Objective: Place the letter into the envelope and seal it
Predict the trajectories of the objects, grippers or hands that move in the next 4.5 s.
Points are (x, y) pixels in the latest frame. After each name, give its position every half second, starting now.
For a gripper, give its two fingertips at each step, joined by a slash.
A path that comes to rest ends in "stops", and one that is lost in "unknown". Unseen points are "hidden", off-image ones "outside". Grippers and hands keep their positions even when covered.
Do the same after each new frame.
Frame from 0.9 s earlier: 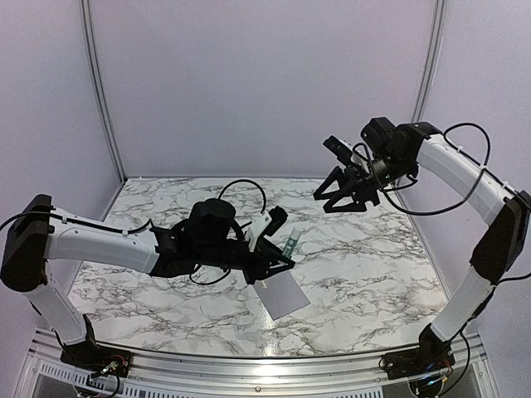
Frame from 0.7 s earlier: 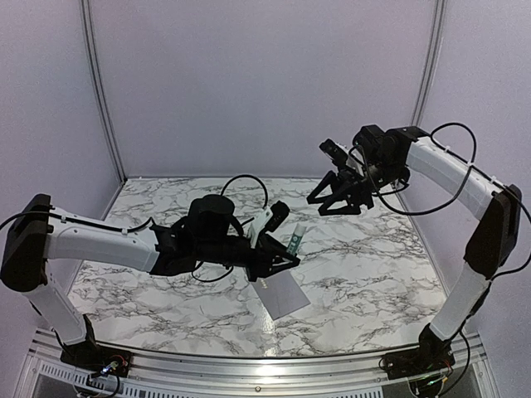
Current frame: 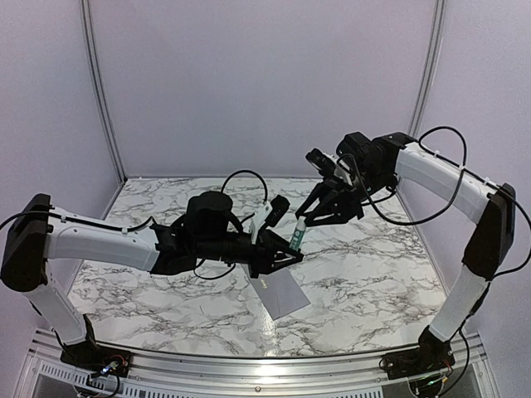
green and white glue stick: (298, 234) (293, 232) (283, 232) (253, 238) (229, 256) hidden hidden hidden (229, 291) (229, 291)
robot's left gripper: (299, 253)/(301, 257) (297, 252)/(300, 256) (287, 247)/(291, 250) (253, 255)/(258, 257) (219, 276)/(224, 278) (219, 293)/(224, 296) (218, 297)/(226, 301) (218, 296)/(228, 302) (221, 261)/(232, 267) unknown
robot's right gripper: (307, 223)/(300, 217) (299, 225)/(297, 223) (301, 205)/(302, 198) (344, 179)/(349, 163) (343, 187)/(351, 172) (342, 190)/(351, 176) (342, 191)/(351, 177) (342, 192)/(351, 178) (343, 187)/(356, 175) unknown

